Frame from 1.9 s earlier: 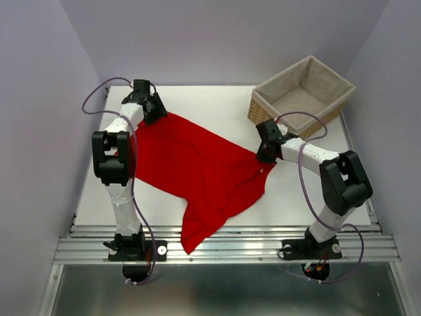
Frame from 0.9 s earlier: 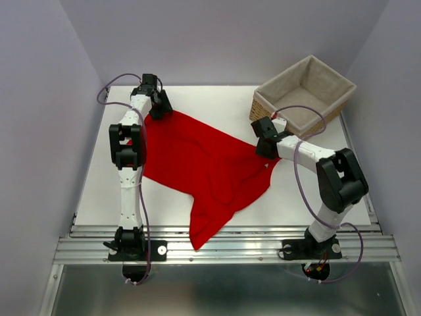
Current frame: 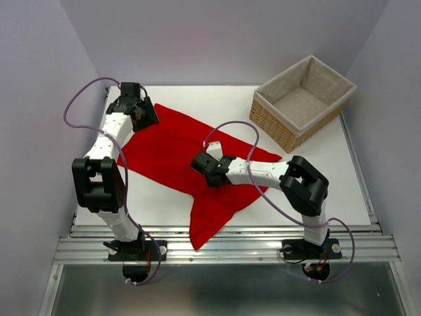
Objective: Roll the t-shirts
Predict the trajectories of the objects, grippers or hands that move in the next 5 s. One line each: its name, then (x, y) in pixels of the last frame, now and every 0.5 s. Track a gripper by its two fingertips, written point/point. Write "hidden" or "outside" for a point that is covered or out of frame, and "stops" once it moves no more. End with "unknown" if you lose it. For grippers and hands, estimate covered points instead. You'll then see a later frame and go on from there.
robot's left gripper: (146, 127)/(158, 123) (147, 131)/(158, 127) (147, 131)/(159, 127) (147, 131)/(159, 127) (148, 131)/(160, 127) (149, 131)/(161, 127) (150, 131)/(161, 127) (150, 131)/(162, 127) (152, 132)/(164, 128) stops
robot's right gripper: (213, 181)/(221, 179) (206, 181)/(214, 180) (209, 181)/(219, 179) (205, 180)/(211, 179) (211, 180)/(211, 180) (205, 174)/(207, 173) (209, 177)/(214, 176) (212, 176)/(212, 176) (213, 171)/(215, 171) (231, 163)/(240, 165) (245, 174)/(254, 178)

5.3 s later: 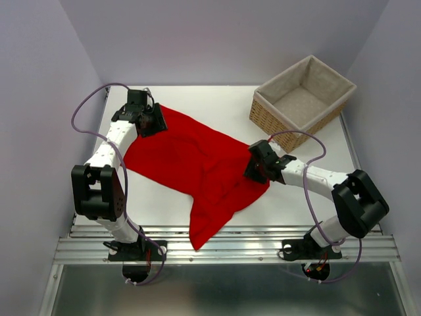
robot's left gripper: (156, 133)/(167, 129) (156, 133)/(168, 129) (158, 141)/(169, 137) (160, 143)/(171, 138) (159, 139)/(171, 135) stops
robot's right gripper: (244, 174)/(251, 177) (250, 176)/(250, 177) (255, 172)/(255, 172) (252, 166)/(260, 169) (217, 202)/(227, 200) (209, 201)/(217, 198) (218, 200)/(218, 200) (222, 193)/(222, 193) (230, 196)/(230, 196) (219, 191)/(228, 189) (202, 186)/(205, 185)

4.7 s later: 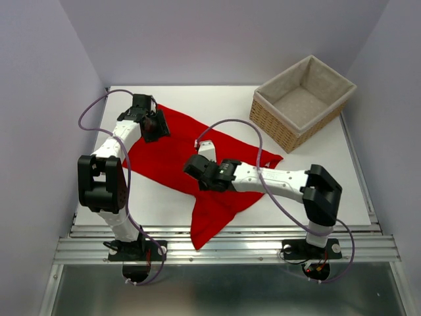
robot's left gripper: (159, 139)/(170, 135) (157, 139)/(169, 135) (158, 140)/(169, 136) (157, 140)/(169, 136) (158, 140)/(169, 136) (160, 139)/(171, 135) (161, 149)/(172, 145) (152, 141)/(163, 136) (125, 165)/(134, 158) (125, 173)/(133, 166) (132, 164)/(132, 164)
robot's right gripper: (202, 182)/(207, 181) (203, 183)/(210, 181) (209, 181)/(212, 181) (209, 180)/(209, 180) (199, 184)/(204, 182) (237, 168)/(240, 168) (247, 170)/(250, 171) (248, 168)/(252, 169) (221, 175)/(235, 175) (217, 191)/(233, 188) (210, 214)/(225, 208)

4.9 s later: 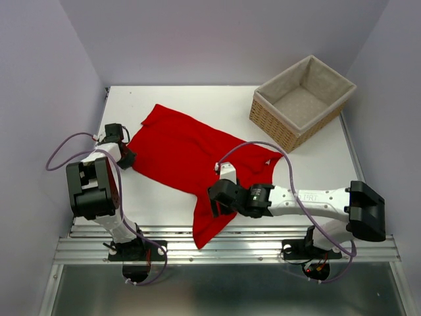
red t-shirt: (202, 165) (203, 165) (203, 165) (203, 164) (207, 157) (208, 153) stops
robot's left gripper: (131, 164)/(131, 164) (130, 157)/(130, 157) (131, 157)/(131, 157) (132, 156)/(132, 156) (135, 139)/(135, 139) (146, 126)/(146, 126) (148, 124)/(148, 124) (147, 125)/(147, 125) (157, 116)/(161, 114) (147, 109)/(163, 104) (134, 140)/(148, 133)
robot's right gripper: (211, 207)/(226, 202) (201, 236)/(215, 228) (189, 237)/(203, 228) (202, 227)/(202, 227) (220, 191)/(220, 191) (231, 163)/(231, 163) (239, 149)/(239, 149) (242, 145)/(242, 145) (246, 142)/(246, 142) (241, 143)/(257, 140) (241, 161)/(257, 165)

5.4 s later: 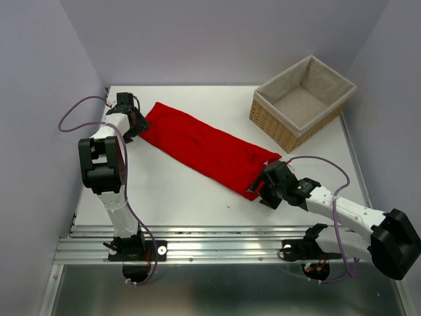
red t-shirt: (209, 151) (209, 151) (210, 150) (214, 154) (217, 155) (215, 159) (211, 166) (207, 169) stops
robot's left gripper: (133, 140)/(145, 131) (142, 138)/(142, 138) (142, 138)/(142, 138) (141, 142)/(141, 142) (141, 147)/(151, 139) (147, 141)/(147, 141) (138, 154)/(138, 154) (131, 148)/(143, 141) (149, 142)/(161, 136) stops
robot's right gripper: (246, 189)/(259, 200) (242, 187)/(249, 197) (250, 191)/(250, 191) (256, 196)/(256, 196) (257, 200)/(257, 200) (255, 195)/(255, 195) (254, 199)/(254, 199) (254, 188)/(267, 196) (235, 157)/(250, 160) (236, 160)/(242, 161) (237, 159)/(237, 159)

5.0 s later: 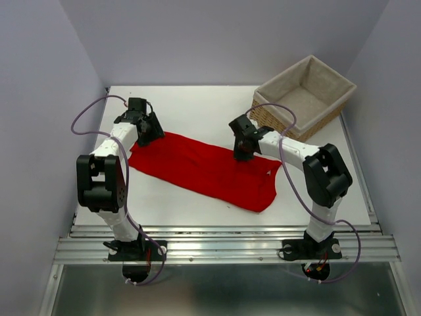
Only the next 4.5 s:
robot's right gripper: (237, 159)/(237, 159) (247, 165)/(249, 166) (249, 167)/(258, 169) (237, 159)/(247, 159) (247, 160)/(247, 160) (235, 148)/(250, 150) (250, 154)/(257, 156) (254, 164)/(255, 164) (263, 164)/(263, 164) (264, 164)/(271, 167)

